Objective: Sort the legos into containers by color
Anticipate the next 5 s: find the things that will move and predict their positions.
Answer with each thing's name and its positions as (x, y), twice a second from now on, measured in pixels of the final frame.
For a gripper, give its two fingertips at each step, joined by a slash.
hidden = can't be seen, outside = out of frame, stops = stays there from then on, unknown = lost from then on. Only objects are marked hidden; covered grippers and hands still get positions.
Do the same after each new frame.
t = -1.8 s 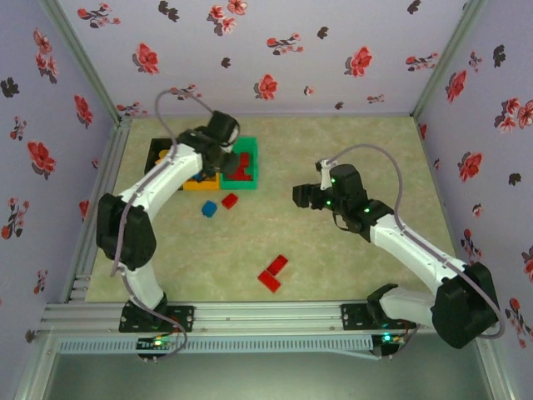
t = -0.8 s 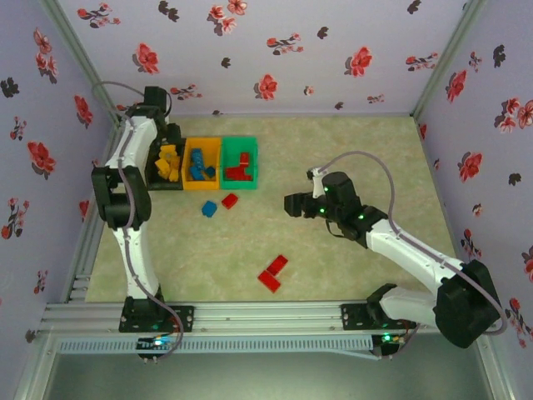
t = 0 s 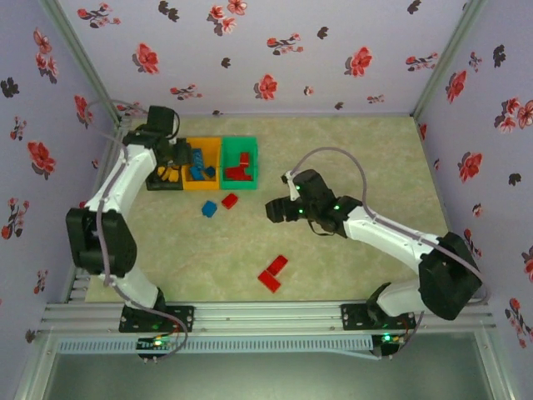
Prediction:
small red lego brick: (230, 201) (230, 201) (230, 201) hidden hidden hidden hidden hidden hidden hidden (235, 158)
robot's left gripper: (166, 159)/(185, 157) (175, 181)/(194, 178) (172, 184)/(191, 180) (169, 183)/(189, 179) (168, 183)/(188, 179) (168, 184)/(188, 181) (168, 183)/(187, 180) (168, 183)/(187, 180) (173, 184)/(192, 181) (175, 185)/(194, 182) (178, 188)/(198, 186)
robot's right gripper: (270, 208)/(290, 202) (249, 208)/(271, 202) (225, 192)/(247, 195) (219, 190)/(241, 193) (220, 195)/(242, 198) (223, 199)/(241, 202) (224, 200)/(238, 202) (232, 205)/(241, 206) (236, 186)/(245, 185) (237, 156)/(246, 155) (232, 153)/(251, 151)

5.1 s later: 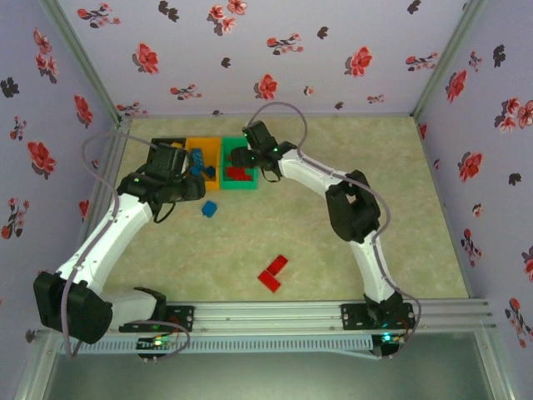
blue lego brick: (209, 208) (209, 208) (209, 208) (209, 209) (210, 204) (209, 188) (208, 173) (209, 168) hidden hidden hidden
robot's left gripper: (179, 188)/(199, 186) (190, 201)/(210, 200) (199, 207)/(216, 210) (205, 206)/(219, 209) (208, 203)/(216, 205) (196, 159)/(205, 160) (197, 146)/(206, 146) (194, 147)/(211, 147) (189, 159)/(207, 159) (192, 172)/(211, 172) (191, 174)/(210, 174)
robot's right gripper: (237, 158)/(256, 156) (257, 162)/(279, 160) (268, 176)/(290, 174) (274, 177)/(297, 176) (280, 177)/(302, 176) (283, 179)/(305, 179) (286, 180)/(308, 180) (289, 185)/(312, 185) (290, 207)/(314, 207) (272, 253)/(296, 255) (267, 262)/(288, 265)

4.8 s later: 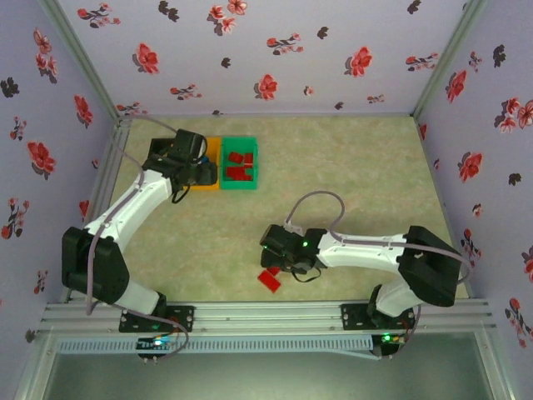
long red lego brick: (277, 265) (278, 260) (279, 255) (279, 252) hidden (238, 168) stops
robot's left gripper: (192, 173)/(211, 173) (190, 175)/(209, 175) (189, 175)/(208, 175) (187, 174)/(207, 174) (184, 181)/(204, 181) (181, 184)/(202, 183) (199, 201)/(219, 201) (236, 259)/(254, 268) (258, 272)/(277, 287) stops
robot's right gripper: (269, 260)/(291, 263) (266, 262)/(284, 265) (272, 261)/(282, 262) (270, 229)/(279, 229) (244, 166)/(252, 165) (229, 146)/(248, 142) (255, 152)/(278, 149) (301, 160)/(325, 161) stops

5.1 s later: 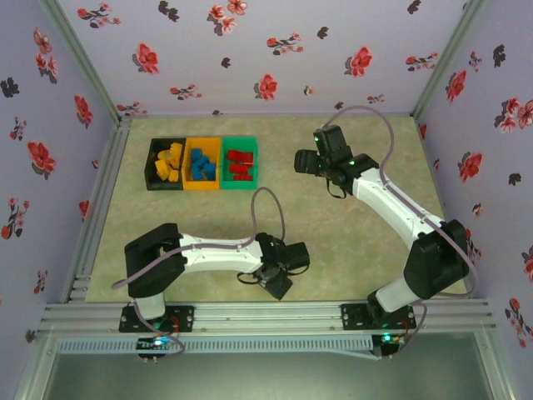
robot's left gripper: (258, 272)/(278, 289) (261, 275)/(277, 287) (254, 260)/(268, 270) (230, 188)/(246, 193) (224, 148)/(240, 152) (219, 140)/(242, 146) (178, 118)/(211, 123) (132, 130)/(170, 129) (113, 181)/(145, 171) (126, 195)/(156, 186) (143, 192)/(172, 187)
robot's right gripper: (302, 160)/(327, 163) (302, 160)/(327, 163) (304, 162)/(328, 165) (307, 166)/(332, 169) (310, 174)/(335, 177) (310, 177)/(335, 180) (309, 175)/(339, 178) (336, 159)/(367, 166) (357, 169)/(387, 179) (360, 174)/(389, 183) (361, 176)/(389, 184)

